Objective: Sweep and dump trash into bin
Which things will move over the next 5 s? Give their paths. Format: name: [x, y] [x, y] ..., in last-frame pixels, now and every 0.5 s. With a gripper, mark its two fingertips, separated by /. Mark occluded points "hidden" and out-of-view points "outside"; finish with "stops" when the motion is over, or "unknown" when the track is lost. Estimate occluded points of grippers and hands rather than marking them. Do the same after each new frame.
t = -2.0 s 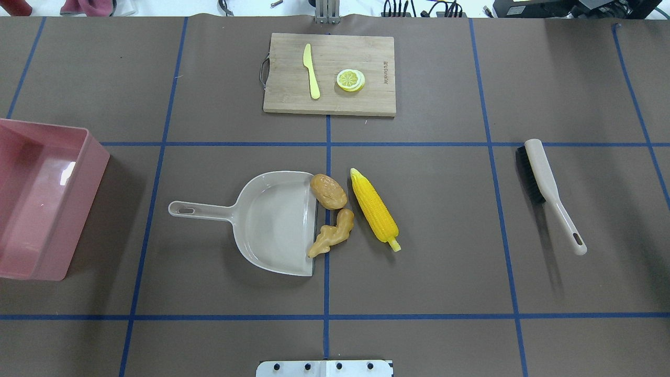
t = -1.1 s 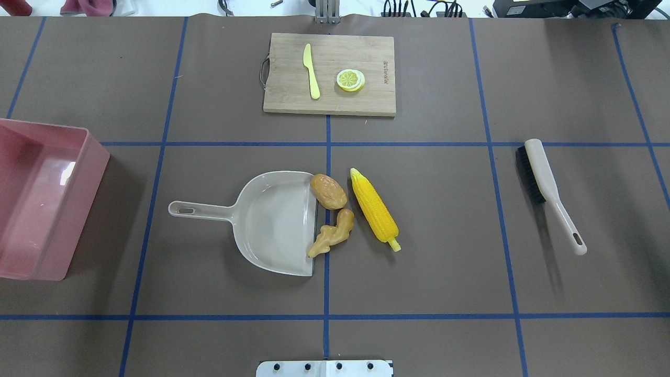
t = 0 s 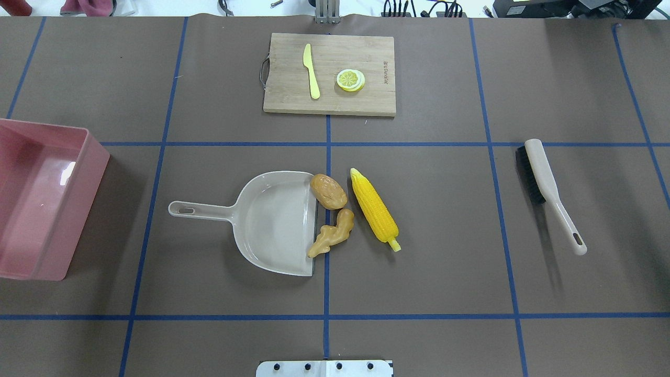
white hand brush with black bristles: [548, 192] [548, 192] [548, 192] [548, 192] [548, 192] [548, 192] [548, 192] [548, 192] [548, 192] [555, 178] [537, 146]
robot's right gripper: outside outside [653, 116]/outside [567, 173]/[610, 169] [561, 218]/[601, 208] [546, 225]/[583, 215] [537, 229]/[574, 221] [540, 232]/[569, 226] [555, 234]/[566, 232] [565, 221]/[577, 219] [545, 191]/[558, 189]

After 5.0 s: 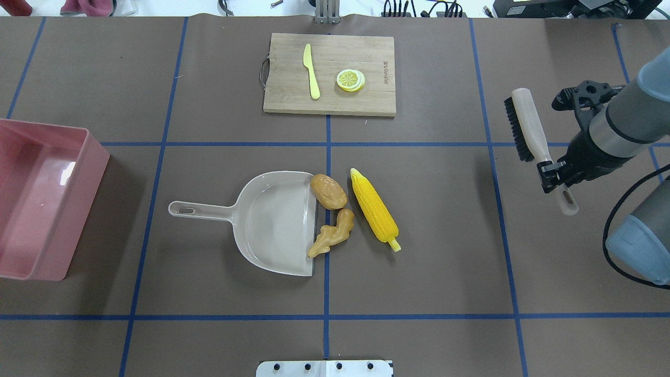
white hand brush with black bristles: [536, 145] [499, 159] [461, 188] [431, 212] [412, 228] [390, 237] [371, 243] [350, 245] [327, 245] [305, 245] [296, 249]
white dustpan: [264, 221] [264, 221] [264, 221] [264, 221] [264, 221] [264, 221] [264, 221] [259, 222] [251, 223] [243, 224] [243, 224]
yellow corn cob: [375, 208] [375, 208] [375, 208] [375, 208] [374, 208] [367, 210] [349, 215] [328, 217] [306, 217] [284, 218] [275, 220]
brown potato: [329, 192] [329, 192] [329, 192] [329, 192] [329, 192] [326, 192] [319, 192] [303, 193] [283, 195] [263, 197] [255, 198]
ginger root: [333, 234] [333, 234] [333, 234] [333, 234] [333, 234] [330, 235] [323, 240] [306, 244] [285, 247] [264, 250] [252, 251]
robot's left gripper: outside outside outside outside/[29, 161] [118, 178]/[136, 211] [162, 189]/[174, 225] [175, 189]/[180, 226] [186, 193]/[188, 226] [191, 189]/[189, 222] [188, 190]/[187, 229] [183, 199]/[182, 237]
robot's right gripper: [543, 190]/[556, 188] [513, 184]/[526, 180] [467, 226]/[480, 221] [444, 261]/[457, 257] [422, 269]/[434, 265] [403, 282]/[415, 278] [385, 290]/[397, 286] [359, 286]/[370, 282] [320, 286]/[332, 283] [306, 290]/[318, 287] [301, 294]/[314, 291]

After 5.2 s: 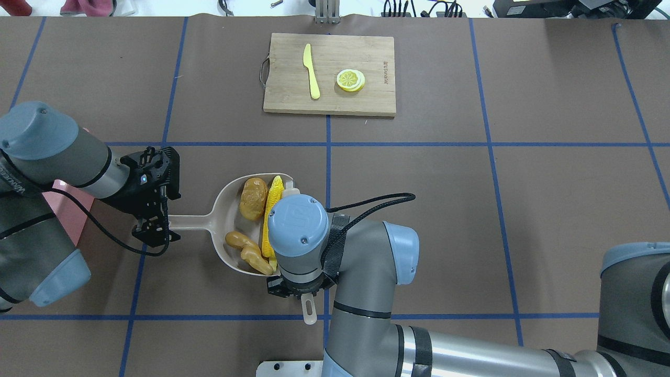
white hand brush with black bristles: [294, 250] [287, 254] [292, 250] [297, 247] [333, 213] [394, 155] [497, 121] [548, 144] [556, 200] [555, 229] [556, 237]
white dustpan: [243, 224] [243, 223] [242, 219] [242, 214] [245, 210] [251, 207] [225, 167] [130, 131] [34, 134] [7, 171] [2, 203]
yellow corn cob: [273, 221] [268, 222] [270, 217] [271, 212] [275, 207] [280, 204] [252, 163] [158, 126] [47, 128] hidden hidden
brown potato: [253, 199] [247, 201] [247, 198] [247, 195] [250, 192] [256, 188] [223, 150] [123, 118] hidden hidden hidden
ginger root: [248, 251] [242, 250] [241, 244] [241, 237] [244, 231] [250, 227] [225, 191] [134, 160] [33, 169] hidden hidden
robot's left gripper: [178, 201]/[176, 240] [172, 205]/[171, 242] [174, 214]/[174, 233] [175, 217]/[174, 231] [179, 215]/[179, 229] [184, 211]/[184, 226] [162, 182]/[163, 196] [53, 154]/[57, 168] outside outside outside
robot's right gripper: [298, 296]/[310, 293] [283, 300]/[296, 298] [275, 297]/[288, 296] [277, 294]/[291, 295] [298, 280]/[311, 282] [377, 206]/[389, 209] [496, 160]/[506, 162] [554, 183]/[565, 186] [555, 244]/[566, 247] [557, 278]/[570, 280] [559, 281]/[571, 282]

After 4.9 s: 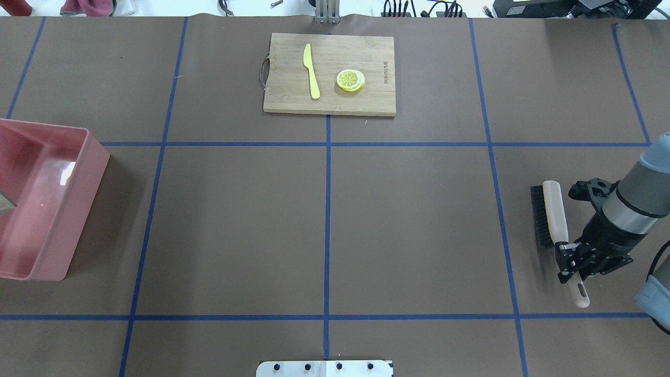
white dustpan: [2, 201] [1, 205] hidden hidden hidden [44, 155] [121, 177] [199, 199] [258, 216] [261, 215] [264, 214]
yellow corn cob: hidden hidden [42, 178] [51, 159] hidden hidden hidden hidden [52, 156] stops
ginger root: hidden hidden [9, 228] [21, 226] [23, 226] [23, 226] [23, 226] [23, 226] [23, 226] hidden hidden
robot's left gripper: outside outside outside outside outside outside [48, 176]/[46, 193] [157, 202]/[153, 217] [195, 206]/[193, 220] [203, 203]/[201, 217] [204, 194]/[198, 223]
robot's right gripper: [559, 281]/[572, 282] [549, 277]/[561, 278] [545, 278]/[558, 279] [536, 271]/[576, 274] [544, 227]/[586, 233] [597, 138]/[641, 139] outside outside outside outside outside

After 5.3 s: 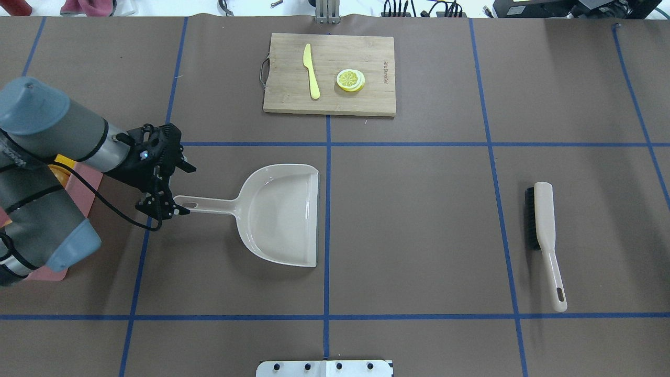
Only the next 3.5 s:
robot's left gripper: [193, 174]/[186, 213] [108, 134]/[107, 173] outside outside outside outside outside outside

